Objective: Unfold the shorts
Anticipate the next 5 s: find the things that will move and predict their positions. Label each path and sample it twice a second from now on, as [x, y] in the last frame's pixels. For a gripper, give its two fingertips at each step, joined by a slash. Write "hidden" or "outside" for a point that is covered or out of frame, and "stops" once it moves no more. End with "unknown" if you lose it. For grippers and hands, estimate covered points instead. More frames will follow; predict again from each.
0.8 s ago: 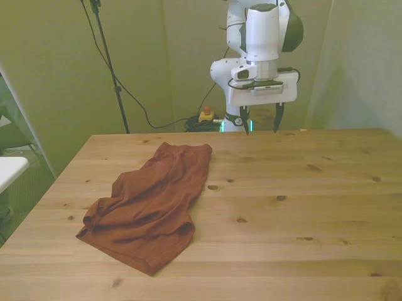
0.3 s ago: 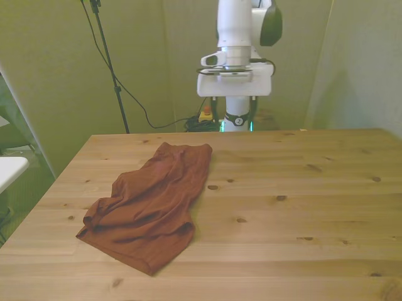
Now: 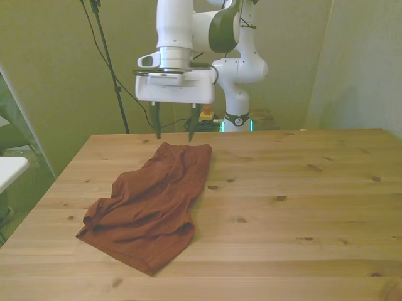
rust-brown shorts: [151, 209] [151, 209] [151, 209] [151, 209] [151, 209] [151, 209] [152, 208] [155, 210] [171, 216] [188, 222] [191, 225]
gripper: [168, 135]/[196, 137] [119, 150]/[147, 157] [86, 181]/[108, 191] [77, 203]/[98, 213] [84, 214]/[99, 222] [90, 216]/[97, 220] [110, 200]/[110, 200] [186, 167]/[186, 167] [260, 210]/[260, 210] [298, 253]/[298, 253] [296, 261]/[297, 261]

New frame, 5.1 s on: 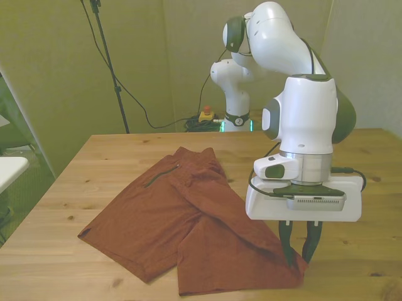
rust-brown shorts: [192, 225] [192, 225] [192, 225] [192, 225] [192, 225] [192, 225] [192, 225] [192, 225] [192, 225] [193, 224] [211, 219]
gripper: [293, 261]/[300, 261] [276, 238]/[300, 239] [213, 163]/[251, 166] [175, 133]/[204, 138] [152, 157]/[181, 156] [152, 184]/[179, 176] [164, 190]/[191, 181] [168, 190]/[194, 181] [177, 188]/[189, 184] [198, 173]/[200, 172] [269, 153]/[269, 153]

